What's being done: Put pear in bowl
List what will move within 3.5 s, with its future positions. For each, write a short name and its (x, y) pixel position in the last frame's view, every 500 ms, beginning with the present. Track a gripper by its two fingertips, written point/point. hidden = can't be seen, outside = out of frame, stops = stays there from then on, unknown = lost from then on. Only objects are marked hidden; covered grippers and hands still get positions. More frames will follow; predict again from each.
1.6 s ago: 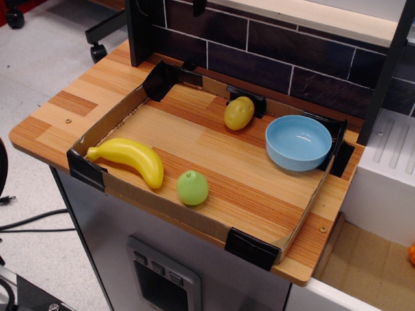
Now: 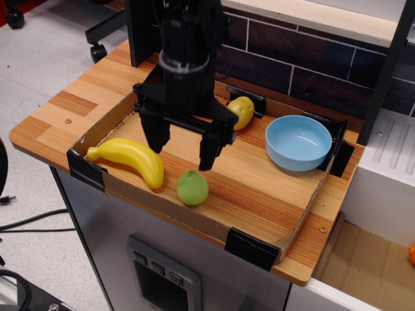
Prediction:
green pear: (193, 188) (191, 188) (185, 189) (187, 160) (227, 131) (259, 123) (281, 127) (298, 130)
black robot gripper: (157, 152)/(205, 170) (161, 180)/(207, 198) (161, 192)/(200, 208) (165, 171)/(203, 182) (204, 144)/(244, 152) (231, 132)/(275, 141) (246, 129)/(294, 138) (258, 127)/(310, 137)

